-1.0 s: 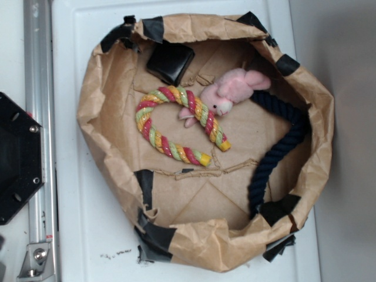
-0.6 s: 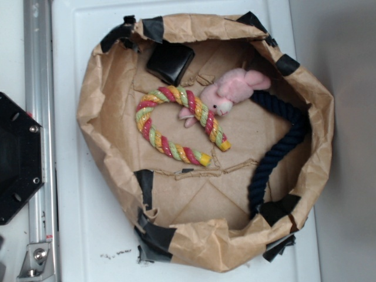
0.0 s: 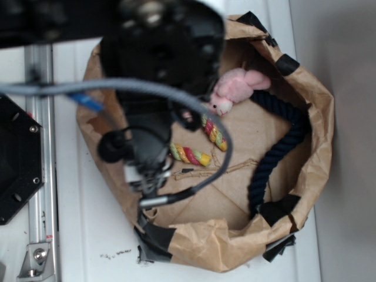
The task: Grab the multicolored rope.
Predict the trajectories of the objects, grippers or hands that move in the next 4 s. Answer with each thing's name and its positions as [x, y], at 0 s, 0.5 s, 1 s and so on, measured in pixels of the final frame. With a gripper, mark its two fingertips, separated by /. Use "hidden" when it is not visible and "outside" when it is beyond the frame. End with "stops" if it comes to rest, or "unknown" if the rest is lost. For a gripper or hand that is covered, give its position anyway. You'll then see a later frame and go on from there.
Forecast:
multicolored rope: [179, 124] [179, 124] [179, 124] [179, 124] hidden hidden [186, 120] [192, 118] [201, 110]
pink plush bunny: [229, 92] [229, 92] [229, 92] [229, 92] [228, 92] [228, 89] [230, 82] [229, 78] [227, 70]
robot's right gripper: [131, 102]/[140, 178] [136, 123]/[144, 184] [144, 121]/[152, 181] [173, 129]/[170, 184] [181, 154]/[169, 203] [185, 147]/[177, 187] [194, 143]/[190, 165] [200, 139]/[197, 160] [237, 127]/[236, 155]

